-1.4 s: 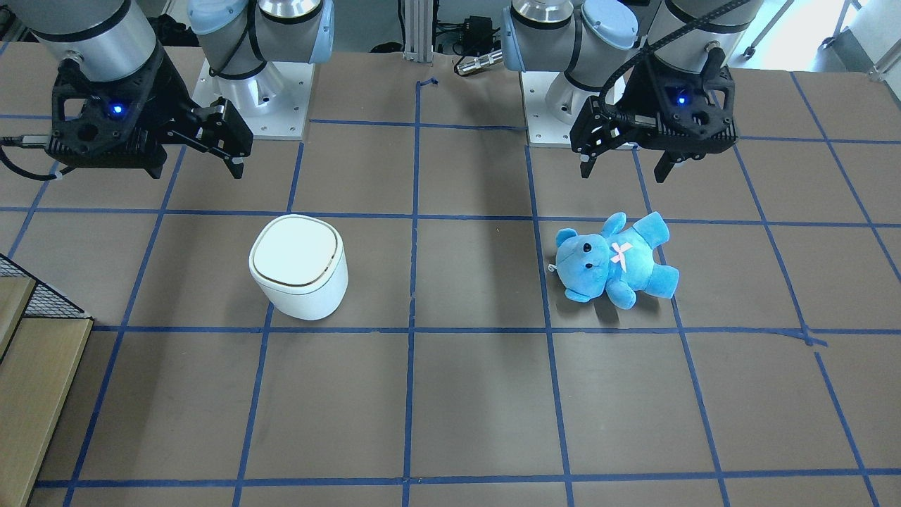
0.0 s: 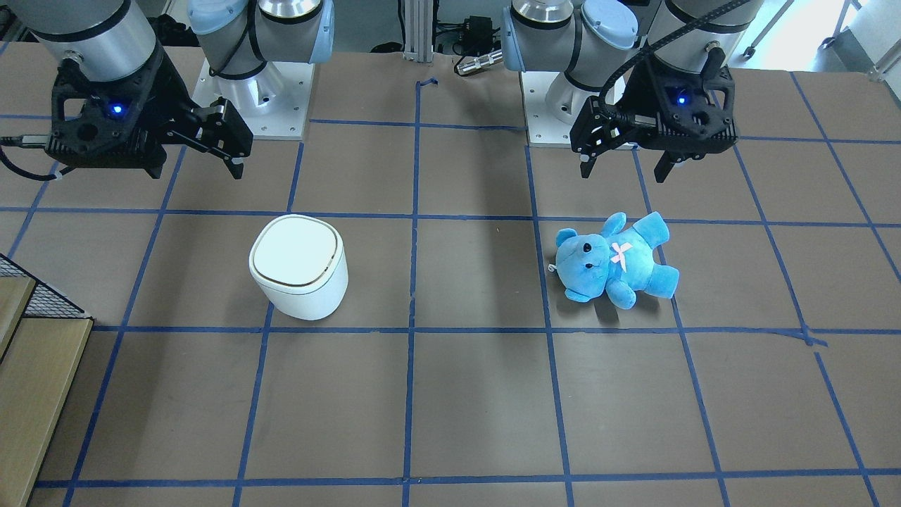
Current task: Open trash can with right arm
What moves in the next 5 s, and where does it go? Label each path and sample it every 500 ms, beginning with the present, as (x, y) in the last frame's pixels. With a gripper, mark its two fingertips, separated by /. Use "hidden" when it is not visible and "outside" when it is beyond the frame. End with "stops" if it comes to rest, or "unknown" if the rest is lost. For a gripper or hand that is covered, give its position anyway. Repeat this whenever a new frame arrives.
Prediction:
robot's right gripper: (236, 172)/(161, 171) (249, 172)/(177, 168) (278, 189)/(246, 188) (283, 240)/(283, 240) (288, 259)/(288, 259) (286, 260)/(286, 260) (287, 246)/(287, 246) (289, 243)/(289, 243) (289, 240)/(289, 240) (279, 219)/(279, 219) (260, 184)/(260, 184)

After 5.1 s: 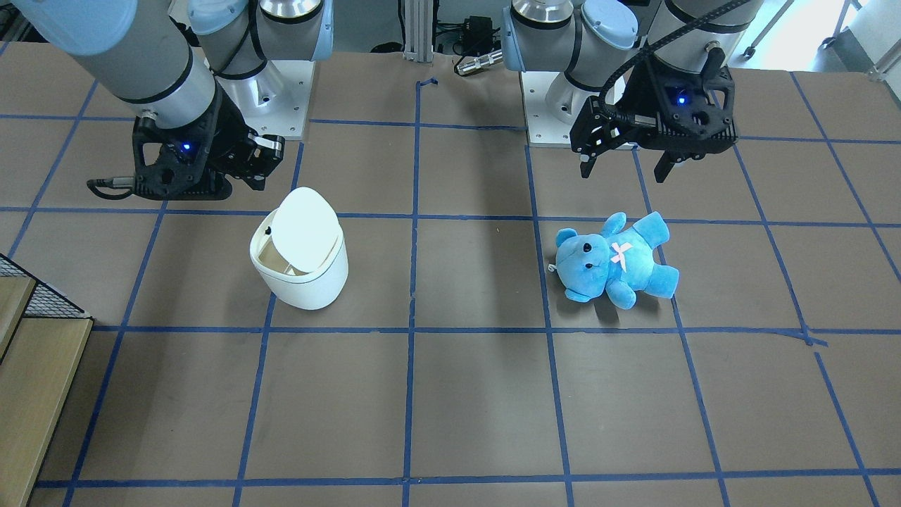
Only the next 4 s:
robot's right gripper: (257, 181)/(256, 181) (250, 165)/(213, 165) (242, 179)/(162, 180) (223, 176)/(143, 175) (210, 171)/(128, 173) (216, 162)/(137, 164) (232, 144)/(157, 145) (232, 152)/(156, 152) (231, 153)/(155, 153)

